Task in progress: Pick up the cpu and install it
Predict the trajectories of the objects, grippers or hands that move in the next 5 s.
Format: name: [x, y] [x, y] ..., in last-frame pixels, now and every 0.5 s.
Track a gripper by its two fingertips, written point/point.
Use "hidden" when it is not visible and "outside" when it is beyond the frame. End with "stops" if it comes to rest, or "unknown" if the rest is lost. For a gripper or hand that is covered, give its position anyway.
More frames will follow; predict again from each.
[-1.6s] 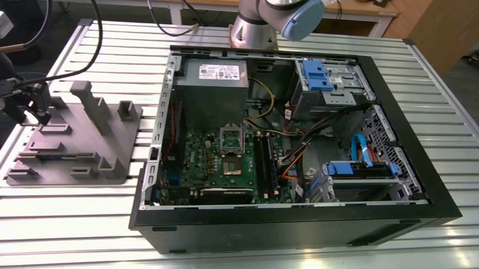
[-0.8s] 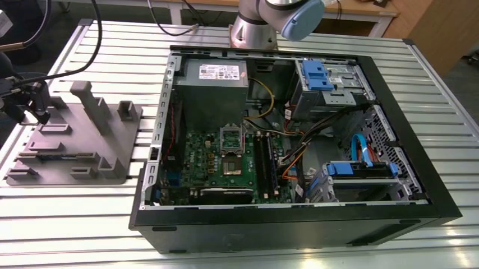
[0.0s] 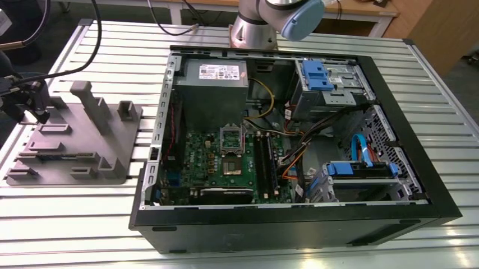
square silver CPU: [30, 123] [29, 122] [29, 122] [28, 121] [28, 120] [27, 120] [27, 119] [25, 118] [23, 116] [21, 113] [19, 112]
gripper: [50, 127]/[31, 127] [50, 127]/[31, 127] [50, 126]/[30, 126] [49, 126]/[29, 125] [49, 125]/[29, 125] [48, 125]/[29, 125] [48, 124]/[28, 124] [47, 124]/[27, 123] [44, 120]/[24, 120] stops

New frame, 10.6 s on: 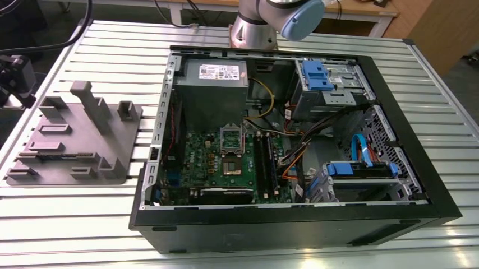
square silver CPU: [13, 105] [12, 104] [11, 103] [10, 102] [10, 101] [9, 101] [9, 100] [8, 99] stops

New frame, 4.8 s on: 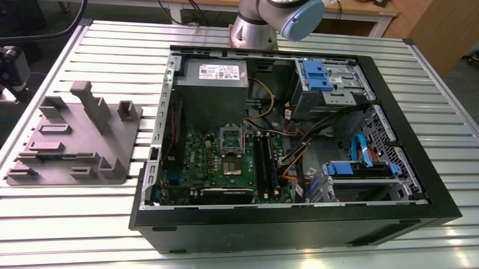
square silver CPU: [7, 97] [6, 96] [5, 95] [5, 94] [4, 94] [3, 93] [2, 91] [2, 90] stops
gripper: [30, 107]/[9, 107] [30, 106]/[8, 106] [29, 105]/[7, 105] [29, 105]/[7, 105] [28, 105]/[6, 104] [27, 104]/[5, 103] [26, 102]/[3, 101] [25, 101]/[3, 101] [24, 101]/[2, 100] [23, 99]/[0, 99] [21, 97]/outside

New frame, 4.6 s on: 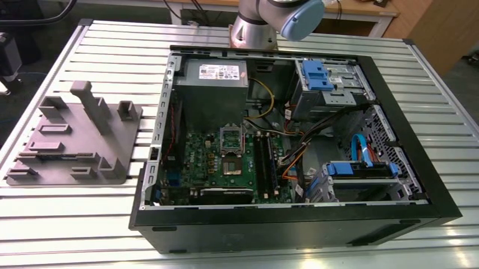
gripper: [23, 99]/outside [20, 96]/outside [18, 94]/outside [17, 92]/outside [14, 89]/outside [10, 85]/outside [6, 81]/outside [1, 76]/outside outside outside outside

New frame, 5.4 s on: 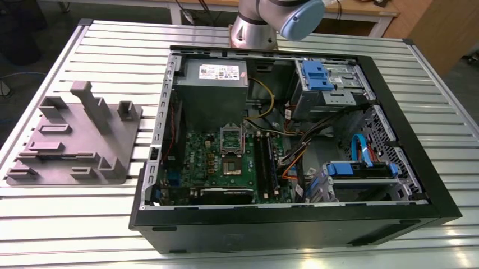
gripper: outside outside [3, 66]/outside [8, 66]/outside [11, 66]/outside [14, 66]/outside [17, 66]/outside [19, 66]/outside [22, 66]/outside [24, 66]/outside [26, 66]/[0, 65]

